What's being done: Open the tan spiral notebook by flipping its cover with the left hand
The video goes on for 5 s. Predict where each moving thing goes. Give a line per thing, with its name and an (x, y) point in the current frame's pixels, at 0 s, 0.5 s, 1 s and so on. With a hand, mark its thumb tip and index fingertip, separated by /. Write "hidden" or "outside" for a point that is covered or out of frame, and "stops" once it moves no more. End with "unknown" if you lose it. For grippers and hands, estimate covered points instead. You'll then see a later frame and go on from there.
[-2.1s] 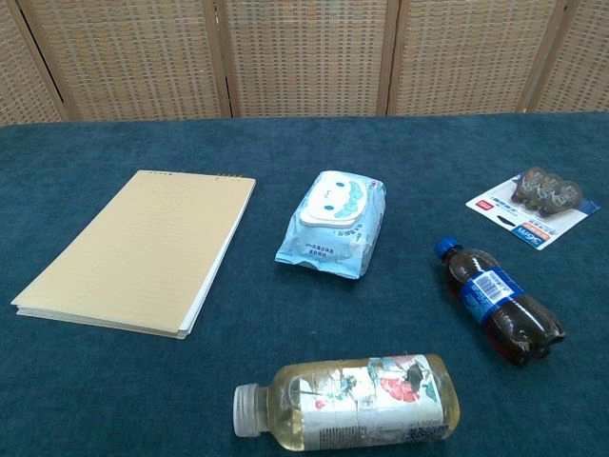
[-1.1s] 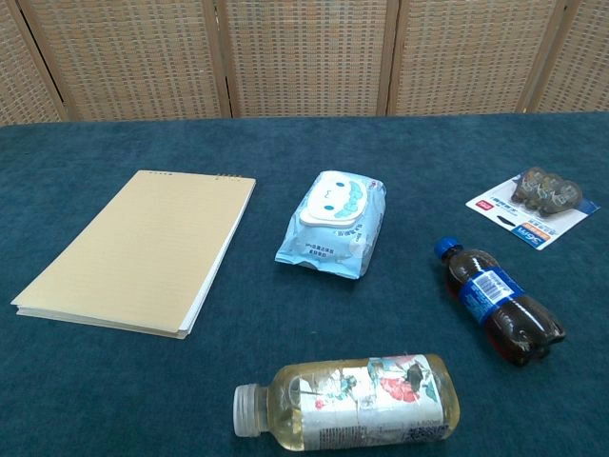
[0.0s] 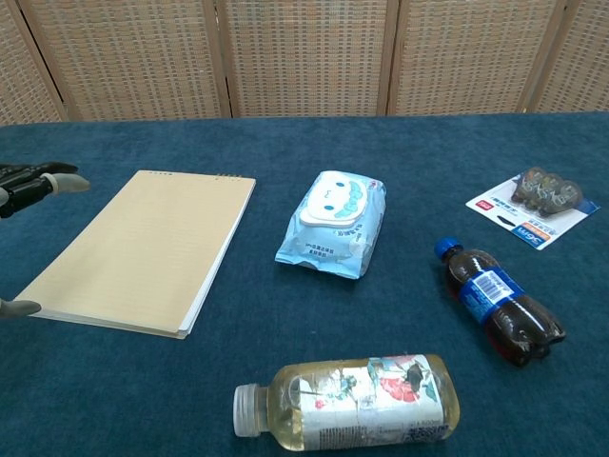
tan spiral notebook: (141, 253) (141, 253) (141, 253) (141, 253) (141, 253) (149, 245) (159, 235) (164, 228) stops
left robot hand: (40, 308)/(89, 186) (76, 323)/(128, 212) (82, 321)/(131, 222) (88, 320)/(135, 224) (91, 322)/(136, 228) (100, 308)/(141, 223) (111, 286)/(150, 215) (117, 266)/(157, 207) (123, 253)/(162, 203) (126, 256)/(163, 199) (121, 249)/(157, 190)

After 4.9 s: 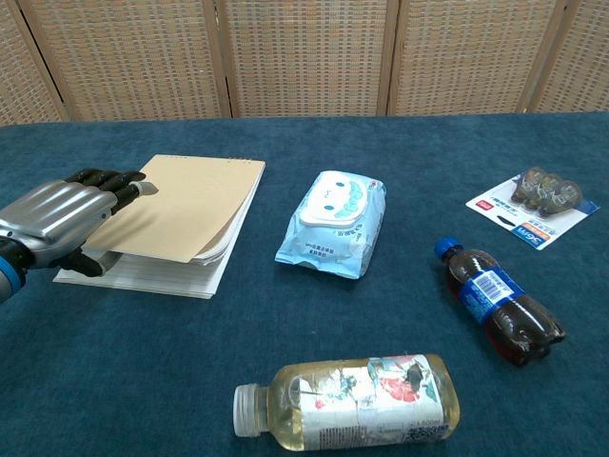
tan spiral notebook: (166, 227) (165, 226) (165, 223) (167, 221) (164, 222) (155, 229) (147, 239) (142, 247) (134, 258) (119, 275) (102, 291)
left robot hand: (121, 251)/(157, 191) (121, 241)/(155, 184) (123, 226)/(152, 180) (125, 219)/(147, 195) (125, 200)/(136, 195) (116, 211)/(128, 208) (104, 219)/(118, 215) (100, 225)/(115, 220) (95, 230)/(112, 224) (75, 243)/(97, 237) (48, 257)/(77, 247)

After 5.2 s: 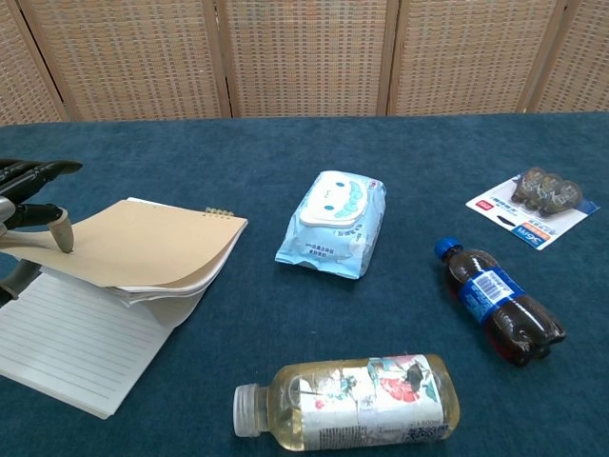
tan spiral notebook: (94, 298) (78, 321) (63, 340) (54, 351) (48, 359) (45, 364) (57, 346) (73, 312) (83, 292) (91, 276) (100, 257)
left robot hand: (36, 263)/(69, 251) (12, 291)/(45, 279) (1, 317)/(19, 305) (0, 333)/(4, 320) (0, 343)/(0, 329) (0, 348)/(0, 335) (0, 275)/(2, 264) (29, 179)/(55, 173) (60, 137)/(84, 133) (90, 107)/(106, 103) (101, 77)/(116, 74)

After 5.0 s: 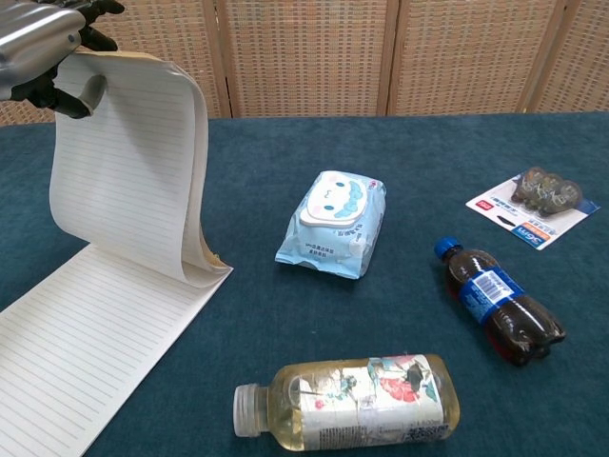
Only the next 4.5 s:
tan spiral notebook: (100, 257) (110, 242) (115, 240) (120, 234) (122, 240) (124, 250) (130, 284) stops
left robot hand: (101, 77)/(116, 74) (116, 51)/(130, 48) (135, 50)/(149, 49) (146, 44)/(160, 45) (154, 62)/(167, 60) (152, 75)/(166, 62) (142, 90)/(159, 65) (135, 92)/(153, 65) (98, 135)/(116, 65) (43, 204)/(66, 101)

